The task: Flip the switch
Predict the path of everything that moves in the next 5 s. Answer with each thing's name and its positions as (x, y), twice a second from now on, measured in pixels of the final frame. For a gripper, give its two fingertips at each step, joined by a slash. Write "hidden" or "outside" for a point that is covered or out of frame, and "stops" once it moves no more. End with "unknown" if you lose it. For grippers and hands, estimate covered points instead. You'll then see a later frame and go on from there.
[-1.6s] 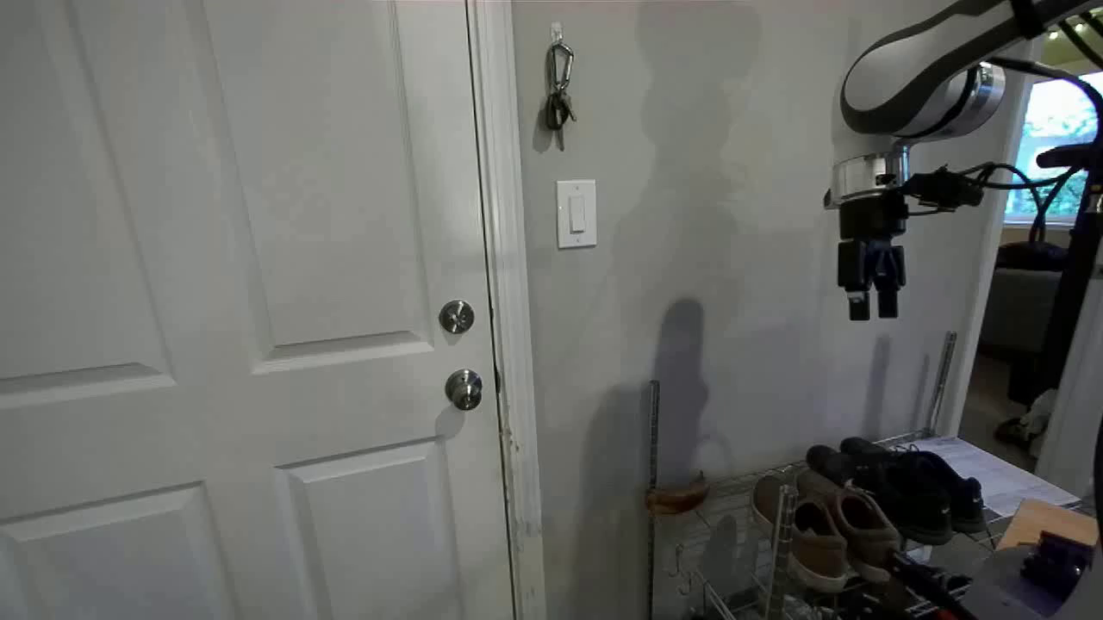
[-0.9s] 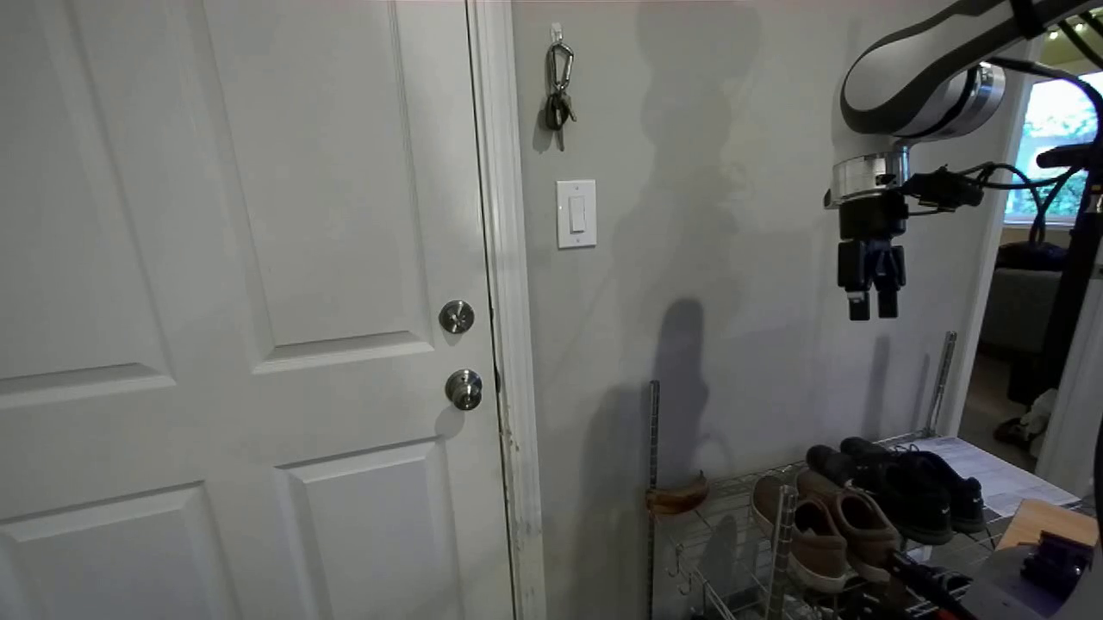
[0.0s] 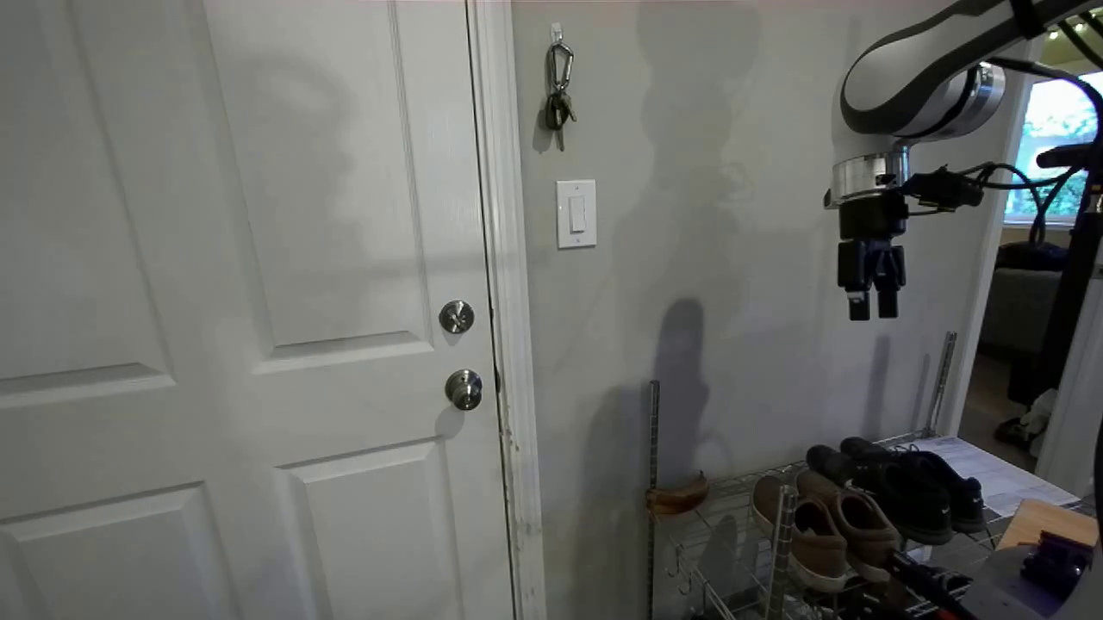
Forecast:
gripper: (890, 317)/(863, 320) (852, 323)/(825, 337) (826, 345)/(805, 371) (789, 347)/(771, 377) (745, 334)/(725, 362) (703, 329)/(691, 362) (650, 303)/(642, 341) (632, 282)/(622, 320) (634, 282)/(624, 320) (614, 270)/(603, 309) (566, 248)/(552, 287)

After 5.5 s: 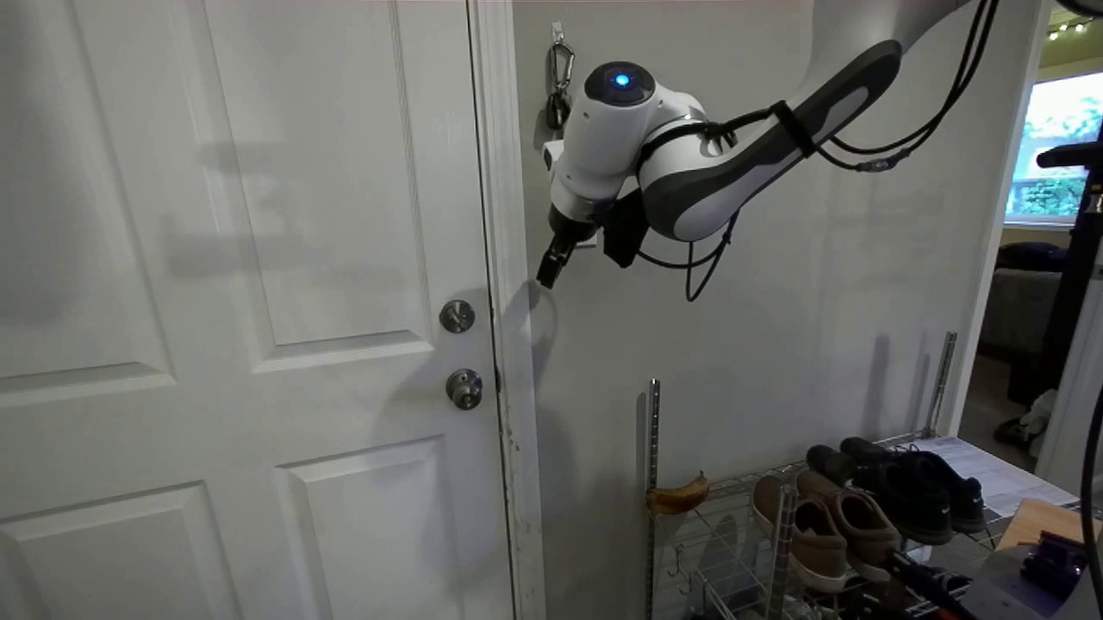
gripper: (569, 247)/(548, 282) (580, 238)/(554, 274) (581, 238)/(555, 273) (581, 238)/(555, 273) (582, 234)/(559, 270) (583, 224)/(564, 259) (583, 231)/(565, 265) (578, 230)/(563, 264) (575, 233)/(559, 267) (584, 259)/(569, 295) (600, 258)/(585, 294)

